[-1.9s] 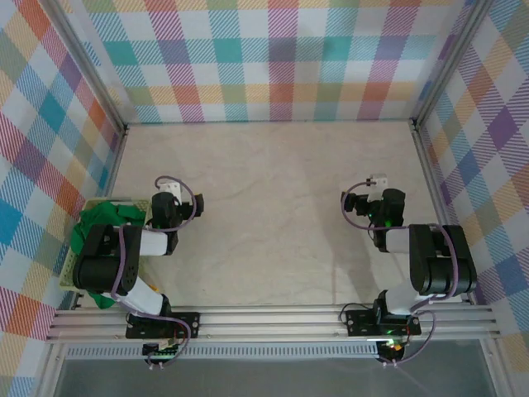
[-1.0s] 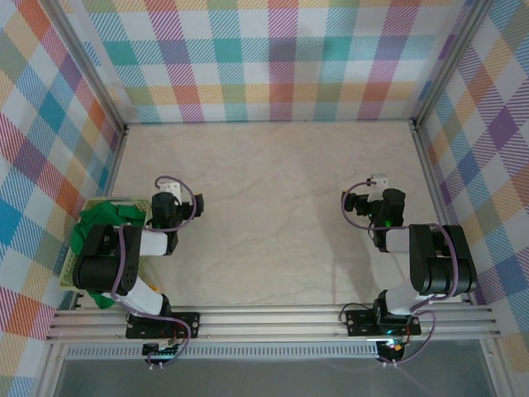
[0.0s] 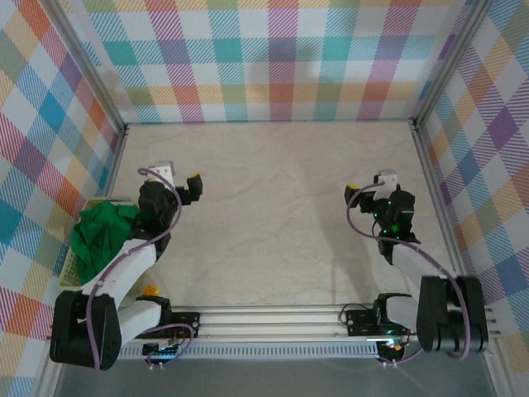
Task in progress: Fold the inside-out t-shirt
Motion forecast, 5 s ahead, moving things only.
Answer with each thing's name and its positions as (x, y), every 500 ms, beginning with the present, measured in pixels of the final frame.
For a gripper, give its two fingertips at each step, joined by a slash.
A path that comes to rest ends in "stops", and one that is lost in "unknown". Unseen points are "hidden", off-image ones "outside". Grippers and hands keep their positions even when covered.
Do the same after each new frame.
green t-shirt: (104, 243) (104, 243) (104, 243) (104, 243) (104, 243) (114, 241) (122, 239) (123, 237) (124, 219) (152, 153) (224, 170)
light green plastic basket: (105, 246) (105, 246) (105, 246) (105, 246) (105, 246) (115, 241) (122, 238) stops
robot's left gripper: (164, 177)/(194, 175) (134, 192)/(159, 170) (104, 243)/(123, 216) (111, 252)/(127, 228) (122, 237)/(124, 232) (142, 234)/(146, 229) (136, 237)/(151, 217) (144, 226)/(144, 226) (117, 179)/(118, 178) (144, 110)/(145, 109) (257, 123)/(258, 122)
robot's right gripper: (351, 184)/(379, 182) (380, 163)/(406, 177) (360, 180)/(384, 193) (360, 178)/(383, 191) (361, 177)/(384, 189) (360, 178)/(383, 190) (359, 178)/(383, 190) (359, 178)/(383, 190) (359, 180)/(382, 193) stops

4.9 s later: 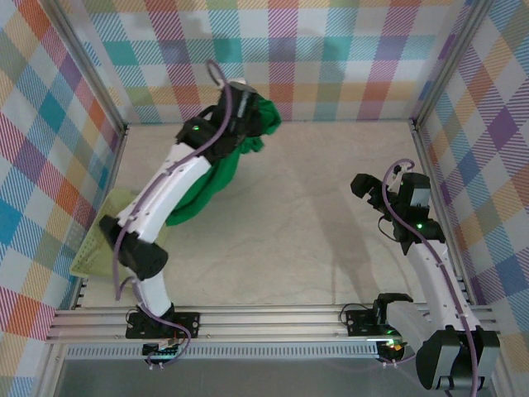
green t-shirt: (217, 164) (253, 194) (256, 193) (256, 193) (265, 194) (281, 181) (282, 190) (282, 198) (279, 201) (276, 202) (254, 208)
robot's left gripper: (245, 116)/(247, 116) (264, 166)/(280, 168) (216, 185)/(242, 180) (219, 206)/(234, 201) (240, 211)/(241, 211) (197, 157)/(198, 157) (180, 141)/(181, 141) (213, 189)/(238, 186) (283, 201)/(311, 209) (298, 205)/(303, 207) (260, 207)/(260, 207)
robot's right gripper: (356, 180)/(379, 193) (344, 180)/(367, 192) (301, 181)/(325, 188) (282, 184)/(294, 187) (306, 180)/(307, 180) (338, 141)/(339, 141) (340, 139)/(341, 139) (287, 162)/(300, 164) (341, 182)/(364, 191) (346, 190)/(368, 200) (332, 191)/(350, 200)

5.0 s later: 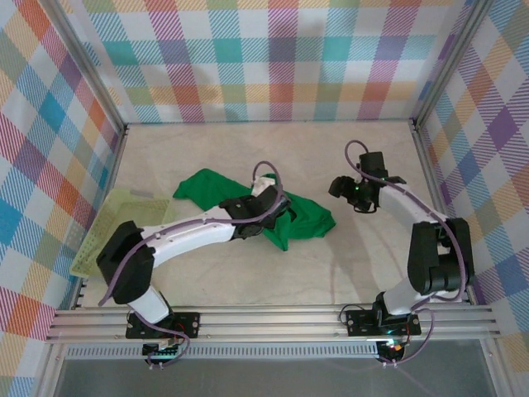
green t-shirt: (254, 208) (250, 207) (265, 196) (294, 191) (298, 209) (298, 208) (295, 202) (290, 188) (285, 175) (288, 173) (280, 201)
robot's left gripper: (260, 207)/(260, 207) (243, 206)/(243, 206) (239, 184)/(239, 183) (226, 188)/(237, 186) (229, 201)/(253, 202) (246, 201)/(255, 201) (246, 190)/(246, 190) (194, 133)/(194, 133) (194, 146)/(194, 146) (139, 128)/(139, 128) (208, 126)/(208, 125)
robot's right gripper: (333, 191)/(351, 201) (307, 217)/(321, 223) (344, 180)/(344, 180) (355, 175)/(356, 176) (343, 182)/(344, 182) (347, 181)/(348, 181) (356, 180)/(356, 180) (391, 130)/(392, 130) (372, 146)/(373, 146) (441, 141)/(442, 141) (368, 121)/(369, 121)

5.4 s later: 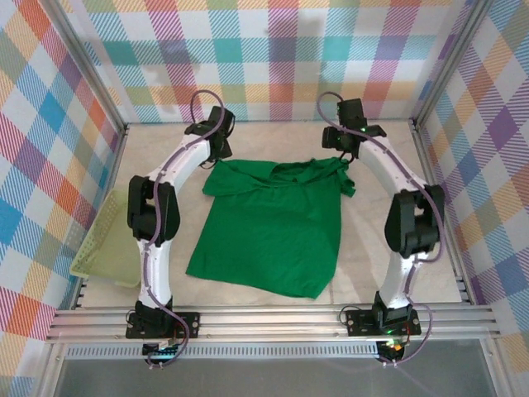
green t-shirt: (274, 223) (274, 223) (274, 223) (273, 225) (273, 232) (273, 237) (273, 237) (273, 236) (280, 217) (292, 187) (290, 182)
robot's left gripper: (203, 157)/(220, 151) (226, 165)/(249, 164) (234, 176)/(244, 176) (234, 169)/(235, 169) (216, 196)/(219, 195) (213, 188)/(234, 183) (224, 196)/(230, 194) (223, 182)/(224, 182) (207, 165)/(207, 165) (176, 136)/(176, 136) (216, 120)/(216, 120)
robot's right gripper: (330, 139)/(349, 140) (330, 147)/(350, 151) (342, 169)/(357, 174) (355, 165)/(355, 166) (364, 204)/(366, 204) (357, 197)/(370, 203) (353, 202)/(361, 206) (362, 194)/(363, 195) (390, 164)/(390, 164) (444, 129)/(445, 130) (409, 87)/(409, 88)

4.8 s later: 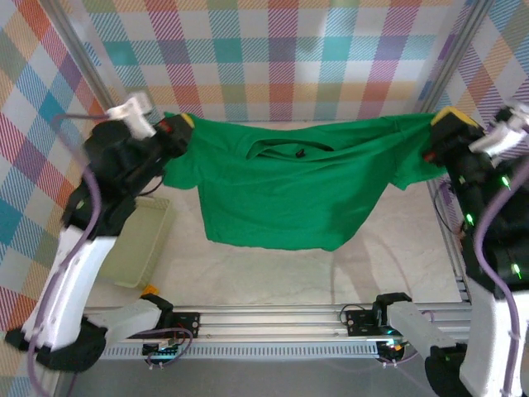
green t-shirt: (293, 177) (284, 189) (281, 189) (280, 189) (286, 188) (288, 188) (289, 188) (295, 190) (296, 203) (294, 210) (294, 210)
robot's left gripper: (189, 118)/(190, 118) (225, 126)/(228, 125) (202, 158)/(224, 147) (206, 212)/(229, 205) (231, 227)/(245, 224) (225, 234)/(249, 230) (231, 242)/(239, 241) (239, 216)/(239, 216) (230, 250)/(246, 248) (259, 182)/(277, 179) (273, 162)/(283, 160)
robot's right gripper: (444, 107)/(445, 107) (362, 106)/(363, 106) (345, 126)/(366, 133) (320, 210)/(337, 217) (331, 208)/(344, 215) (344, 209)/(362, 219) (346, 228)/(354, 232) (364, 203)/(365, 203) (367, 234)/(378, 239) (339, 207)/(355, 215) (321, 222)/(335, 228)

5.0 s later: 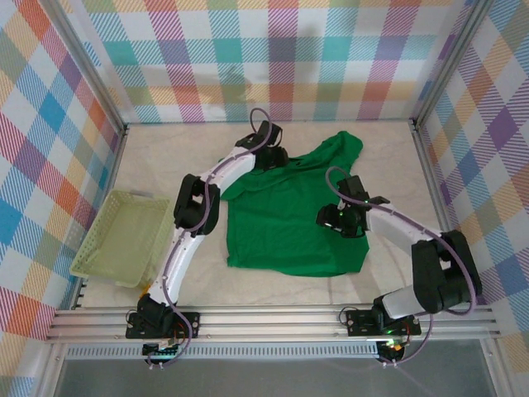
green t-shirt: (294, 210) (293, 207) (289, 204) stops
robot's left gripper: (273, 163)/(283, 160) (259, 148)/(266, 145) (243, 143)/(255, 136) (248, 188)/(270, 187) (222, 225)/(245, 223) (225, 223)/(250, 221) (228, 225)/(254, 225) (229, 225)/(255, 225) (240, 229)/(267, 235) (285, 233)/(309, 251) (294, 231)/(302, 235)
robot's right gripper: (321, 221)/(335, 227) (325, 226)/(338, 232) (326, 223)/(342, 230) (326, 232)/(341, 236) (315, 262)/(328, 264) (319, 265)/(328, 266) (322, 263)/(327, 263) (325, 263)/(325, 263) (324, 249)/(325, 249) (319, 231)/(320, 231) (323, 229)/(324, 229)

